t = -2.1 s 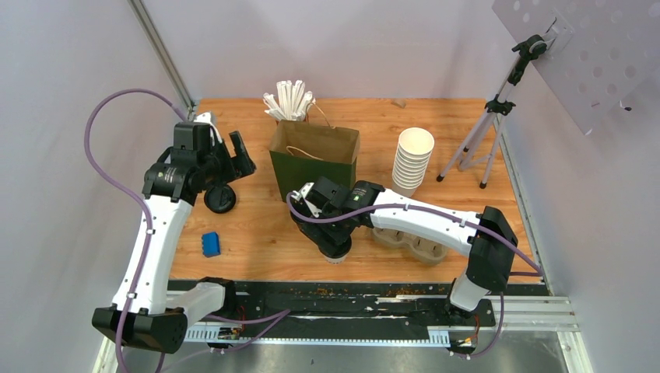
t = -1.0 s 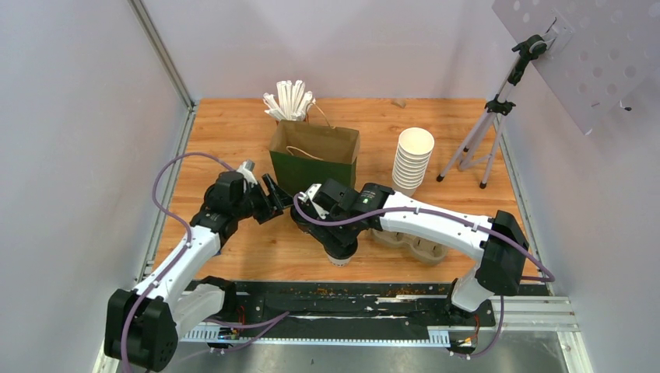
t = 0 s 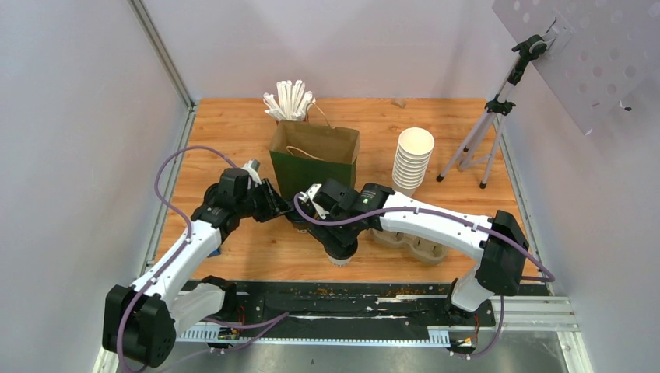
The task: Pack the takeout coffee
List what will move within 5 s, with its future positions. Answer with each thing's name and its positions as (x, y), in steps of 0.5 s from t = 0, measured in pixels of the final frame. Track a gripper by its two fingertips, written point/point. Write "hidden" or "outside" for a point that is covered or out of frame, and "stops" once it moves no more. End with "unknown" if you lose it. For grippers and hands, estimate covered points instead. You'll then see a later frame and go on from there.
green paper bag: (315, 165) (315, 165) (315, 165) (315, 165) (315, 165) (315, 165) (320, 168) (325, 173) (327, 181) (329, 185) (328, 188)
white coffee cup with black lid: (339, 248) (339, 248) (342, 248) (344, 246) (341, 234) (340, 206) (352, 178) (358, 161) (348, 164) (350, 168) (346, 192)
dark coffee cup with black lid: (300, 214) (269, 214) (257, 214) stops
robot's left gripper: (286, 210)/(291, 208) (259, 211)/(265, 208) (242, 214)/(248, 211) (234, 222)/(250, 211) (219, 178)/(240, 164) (255, 135)/(274, 127) (281, 136)/(288, 134) (294, 150)/(295, 150) (299, 164)/(300, 164) (295, 169)/(297, 169) (295, 162)/(299, 163)
robot's right gripper: (333, 250)/(349, 230) (333, 250)/(349, 230) (334, 250)/(350, 229) (337, 249)/(352, 228) (338, 240)/(354, 218) (341, 213)/(360, 188) (361, 183)/(386, 160) (362, 172)/(389, 148) (349, 176)/(372, 149) (350, 172)/(369, 145) (346, 206)/(357, 177)

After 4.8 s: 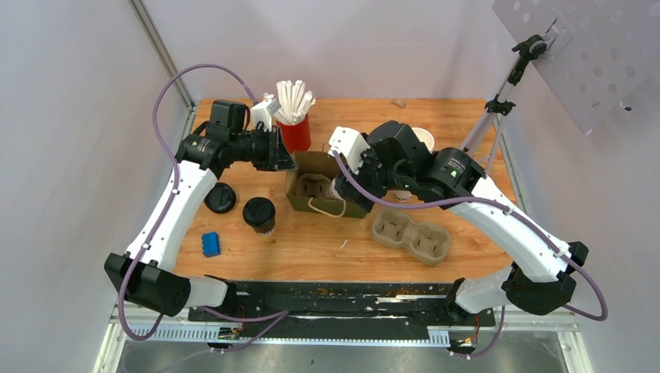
green paper bag: (329, 185) (327, 193) (325, 198) (326, 194) (327, 192) (329, 192) (326, 197) (325, 207) (325, 213) (325, 212) (328, 201)
white coffee cup with black lid: (348, 189) (342, 198) (337, 205) (335, 202) (333, 200) hidden hidden hidden hidden hidden hidden
robot's left gripper: (295, 167)/(297, 167) (285, 170)/(300, 170) (269, 182)/(290, 186) (274, 179)/(290, 182) (289, 173)/(291, 173) (292, 182)/(292, 182) (284, 186)/(291, 188) (276, 202)/(292, 207) (279, 206)/(288, 209) (289, 211)/(289, 211) (292, 196)/(293, 196)
robot's right gripper: (350, 196)/(363, 168) (340, 219)/(351, 190) (341, 215)/(352, 185) (339, 212)/(349, 183) (337, 212)/(346, 182) (331, 203)/(337, 173) (329, 216)/(331, 187) (329, 230)/(330, 201) (337, 234)/(339, 205) (330, 231)/(331, 203) (326, 213)/(328, 185)

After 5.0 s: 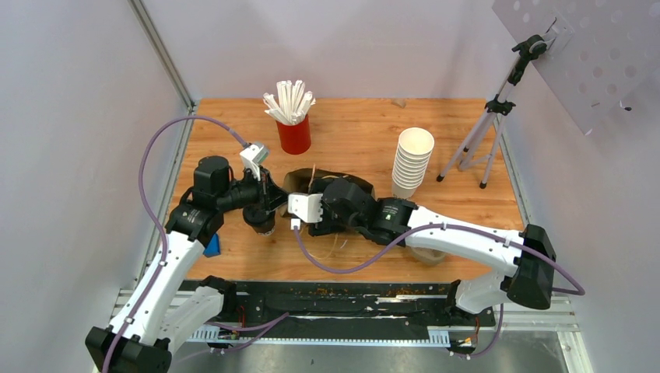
robot's left gripper: (292, 196)/(293, 196) (293, 190)/(293, 190) (277, 200)/(292, 209) (279, 207)/(290, 213) (286, 211)/(286, 211) (286, 211)/(286, 211) (288, 212)/(288, 212) (288, 205)/(288, 205) (284, 202)/(291, 208) (278, 202)/(289, 209) (285, 206)/(285, 206)
robot's right gripper: (326, 212)/(328, 184) (331, 205)/(332, 178) (336, 217)/(335, 190) (335, 221)/(332, 195) (334, 220)/(330, 193) (333, 208)/(330, 183) (335, 204)/(333, 178) (340, 209)/(339, 182) (342, 219)/(338, 192) (337, 223)/(333, 196) (332, 214)/(328, 187)

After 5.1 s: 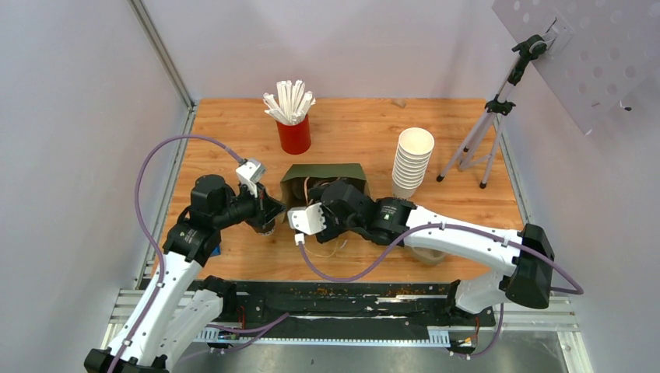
robot's right gripper: (333, 212)/(328, 186) (344, 201)/(342, 174) (346, 195)/(344, 169) (346, 196)/(343, 171) (348, 203)/(342, 178) (346, 201)/(339, 177) (346, 198)/(341, 174) stops

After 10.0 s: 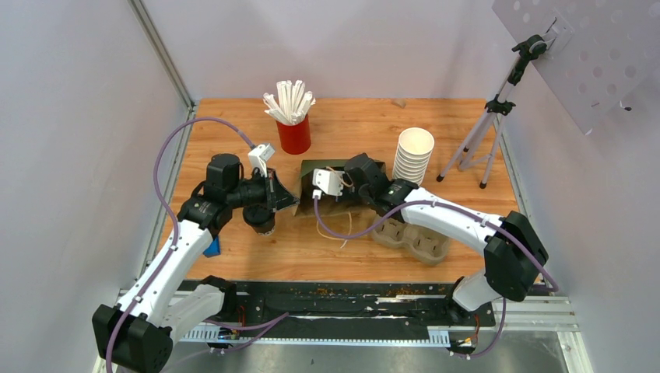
green paper bag: (340, 189) (339, 187) (338, 186) (338, 185) (340, 185) (340, 184) (338, 180) (334, 177) (333, 171) (332, 167) (329, 166)
robot's left gripper: (299, 200)/(299, 200) (299, 201)/(299, 201) (299, 200)/(299, 200) (299, 200)/(299, 200) (299, 199)/(299, 199) (300, 197)/(300, 197) (302, 193)/(302, 193) (301, 188)/(301, 188) (298, 180)/(298, 180) (296, 174)/(296, 174) (292, 166)/(294, 165)
robot's right gripper: (351, 184)/(353, 174) (353, 183)/(355, 174) (353, 182)/(355, 173) (354, 183)/(356, 173) (358, 187)/(361, 174) (356, 184)/(359, 170) (355, 179)/(359, 165) (351, 174)/(357, 157) (347, 176)/(356, 156) (348, 173)/(357, 152) (345, 165)/(365, 132)

